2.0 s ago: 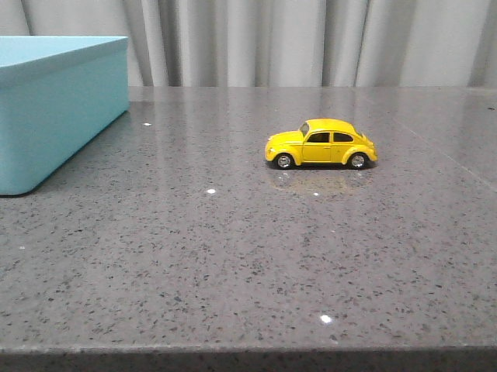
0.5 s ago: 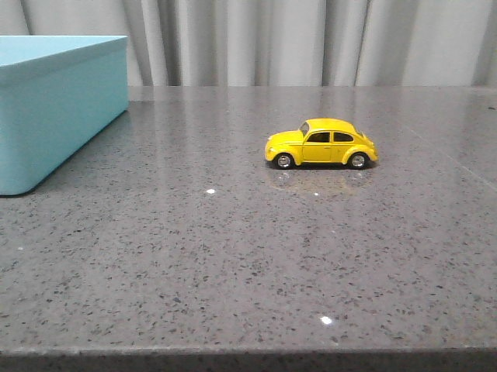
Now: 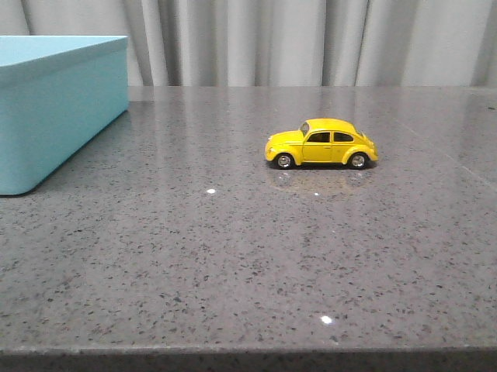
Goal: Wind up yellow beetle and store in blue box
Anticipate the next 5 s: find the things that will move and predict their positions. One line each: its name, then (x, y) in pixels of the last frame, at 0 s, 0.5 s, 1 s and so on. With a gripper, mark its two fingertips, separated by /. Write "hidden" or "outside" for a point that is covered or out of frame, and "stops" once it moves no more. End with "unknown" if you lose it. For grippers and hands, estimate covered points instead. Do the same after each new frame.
yellow toy beetle car: (322, 145) (322, 145) (322, 145) (322, 145) (322, 145) (322, 145) (321, 145) (321, 145) (340, 145) (390, 145) (371, 144)
robot's right gripper: outside outside outside outside (389, 1)/(443, 16) (290, 59)/(346, 76) (281, 94)/(335, 108) (282, 115)/(335, 127) (295, 123)/(348, 131) (375, 123)/(432, 121) (425, 22)/(489, 20)

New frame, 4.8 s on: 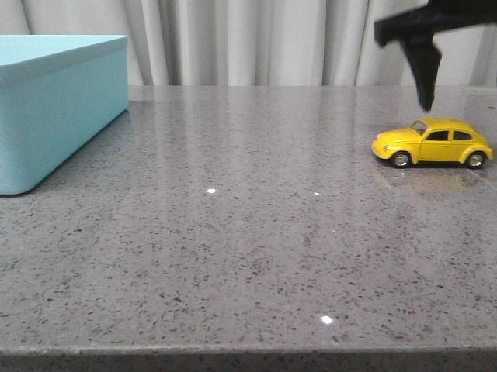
yellow toy beetle car: (433, 144) (279, 144) (125, 143) (114, 143) (114, 143) (114, 143) (114, 143) (114, 143) (119, 134) (134, 107) hidden
robot's left gripper: outside outside outside outside outside (141, 36)/(151, 54) (144, 106)/(150, 127) (145, 124)/(151, 144) (144, 125)/(147, 138) (167, 53)/(172, 64) outside
robot's right gripper: (405, 94)/(464, 88) outside outside outside outside outside stops

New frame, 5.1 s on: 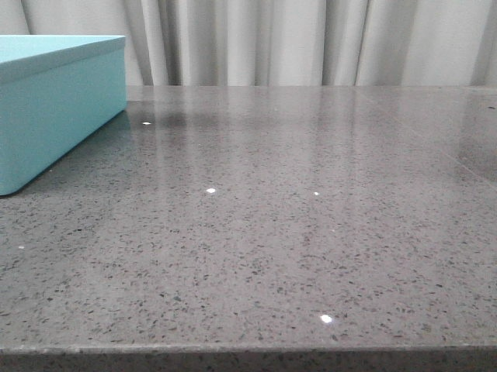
robot's left gripper: outside outside/(10, 30) (2, 98)/(20, 102) outside/(24, 103) outside outside outside outside outside outside outside

